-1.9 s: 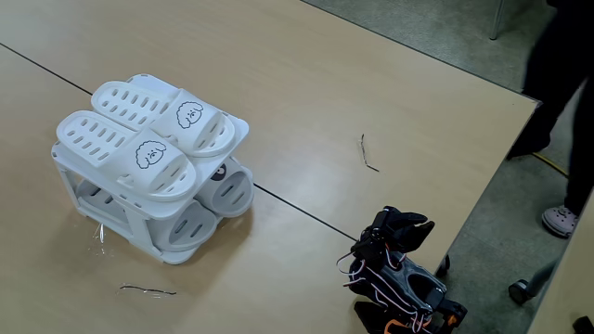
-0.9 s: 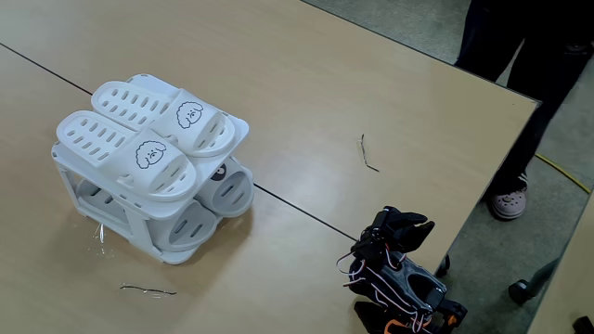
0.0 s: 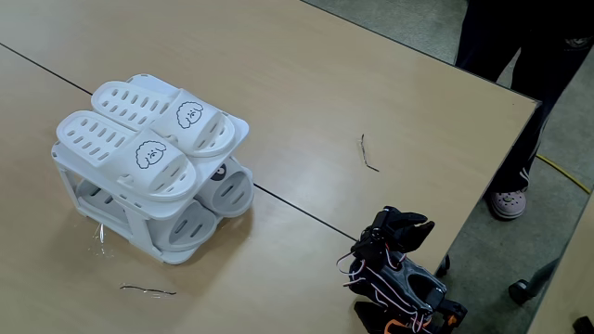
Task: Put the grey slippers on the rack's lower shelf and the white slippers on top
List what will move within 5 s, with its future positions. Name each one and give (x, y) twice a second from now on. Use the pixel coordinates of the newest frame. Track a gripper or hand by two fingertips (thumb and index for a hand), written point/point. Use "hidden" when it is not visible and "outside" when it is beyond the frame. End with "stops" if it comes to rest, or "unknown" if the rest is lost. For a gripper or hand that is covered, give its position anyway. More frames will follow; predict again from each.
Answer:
grey bear slipper: (188, 172) (188, 172) (188, 172) (188, 172) (188, 172) (188, 172) (188, 172) (188, 172) (188, 172) (188, 172) (284, 179)
white puppy slipper: (127, 156) (127, 156) (127, 156) (127, 156) (127, 156) (127, 156) (127, 156) (127, 156) (127, 156) (127, 156) (161, 87)
white puppy slipper: (164, 118) (164, 118) (164, 118) (164, 118) (164, 118) (164, 118) (164, 118) (164, 118) (164, 118) (164, 118) (200, 63)
hand on the left: outside (461, 3)/(454, 5) (460, 6)/(452, 9) (458, 6)/(449, 9) (455, 6)/(446, 8) outside outside outside outside outside (228, 7)/(213, 12)
hand on the right: outside outside outside outside outside outside outside (572, 3)/(569, 13) (587, 9)/(583, 18) (485, 14)/(479, 27) (402, 100)/(402, 116)

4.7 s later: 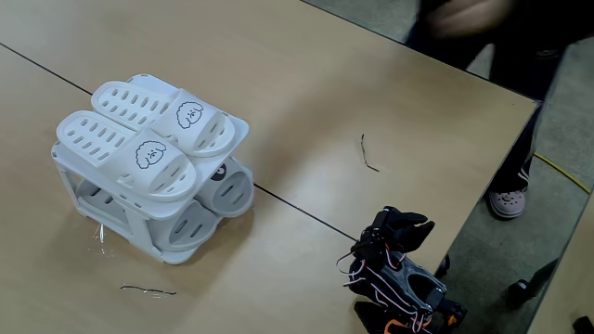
grey bear slipper: (148, 209) (148, 209) (148, 209) (148, 209) (157, 208) (156, 248) (148, 305) stops
grey bear slipper: (188, 172) (332, 183) (301, 154) (285, 144) stops
white puppy slipper: (127, 156) (177, 53) (293, 106) (336, 135) stops
white puppy slipper: (164, 118) (218, 36) (339, 95) (384, 127) stops
hand on the left: outside (228, 7)/(213, 12) (301, 69)/(272, 79) (314, 120)/(291, 125) (236, 177)/(226, 187) (186, 226)/(179, 241) (165, 263)/(156, 281) outside outside outside outside
hand on the right: (436, 13)/(430, 29) (385, 143)/(388, 160) (387, 106)/(400, 145) (385, 107)/(398, 148) (433, 129)/(452, 159) (458, 135)/(481, 161) (458, 135)/(479, 161) outside outside outside outside
gripper: (432, 219)/(431, 218) (432, 219)/(431, 218) (432, 219)/(431, 218) (432, 219)/(431, 218) (432, 219)/(431, 218) (434, 214)/(433, 214) (431, 220)/(430, 220) (380, 186)/(379, 185) (260, 194)/(259, 194) (237, 307)/(237, 308) (185, 306)/(190, 319)

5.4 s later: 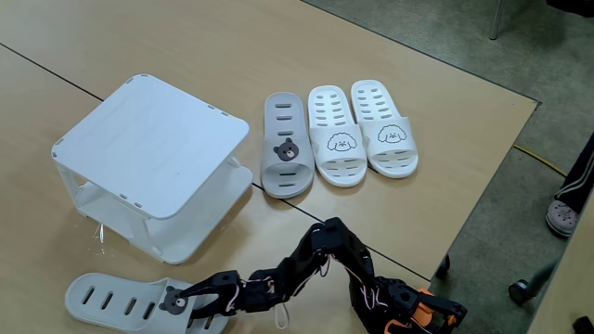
grey bear slipper: (148, 305) (145, 305) (185, 277) (216, 247) (202, 230) (166, 216) (154, 213) (147, 211) stops
gripper: (178, 295)/(184, 309) (158, 296)/(158, 297) (204, 267)/(204, 268) (242, 223)/(242, 224) (213, 207)/(213, 208) (162, 195)/(162, 195) (146, 188)/(147, 191) (162, 198)/(165, 212) (203, 199)/(205, 212) (252, 217)/(252, 217) (294, 184)/(294, 184)

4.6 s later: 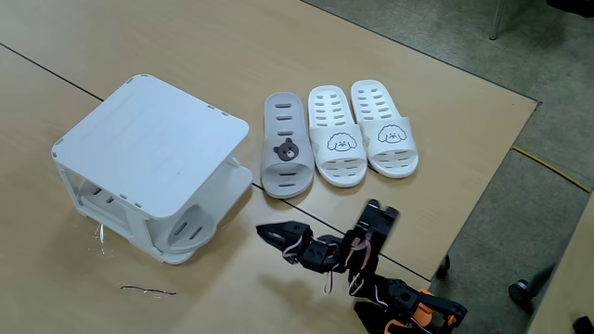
grey bear slipper: (287, 145) (287, 145) (287, 145) (284, 143) (282, 119) (283, 142) (285, 165) (280, 186) (245, 189) (209, 188) (180, 170)
gripper: (256, 227)/(256, 227) (298, 173)/(297, 177) (283, 155)/(279, 167) (284, 130)/(280, 142) (281, 105)/(281, 106) (311, 130)/(311, 130) (301, 163)/(301, 164) (287, 176)/(286, 177) (263, 198)/(263, 199) (220, 172)/(220, 173) (194, 152)/(194, 152)

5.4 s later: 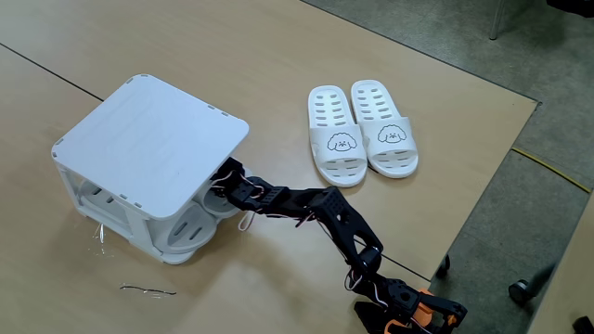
white puppy slipper: (337, 136) (337, 136) (337, 136) (337, 132) (338, 111) (339, 89) (309, 89) (228, 126) (146, 170) (127, 164) (127, 163)
gripper: (196, 155)/(196, 172) (246, 164)/(246, 177) (287, 192)/(287, 192) (351, 151)/(348, 159) (345, 133)/(339, 144) (342, 109)/(342, 109) (357, 51)/(356, 51) (248, 121)/(248, 122) (151, 141)/(151, 142) (137, 139)/(137, 143) (141, 136)/(142, 156)

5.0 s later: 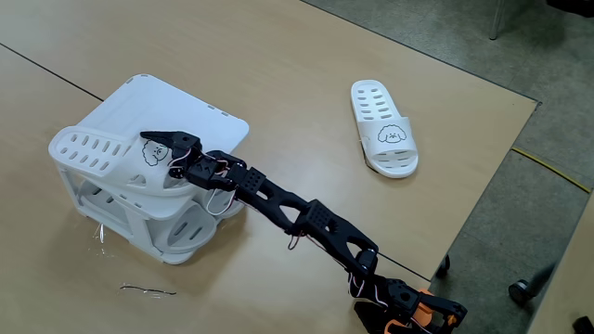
white puppy slipper: (384, 129) (384, 129) (384, 129) (384, 129) (384, 129) (384, 129) (380, 122) (388, 88) (361, 37) (258, 60) (187, 84)
gripper: (141, 136)/(142, 156) (153, 141)/(157, 161) (197, 130)/(198, 139) (265, 172)/(265, 173) (351, 173)/(350, 178) (407, 151)/(403, 158) (395, 123)/(391, 131) (397, 80)/(397, 81) (395, 22)/(395, 23) (263, 71)/(263, 71) (198, 82)/(198, 83)

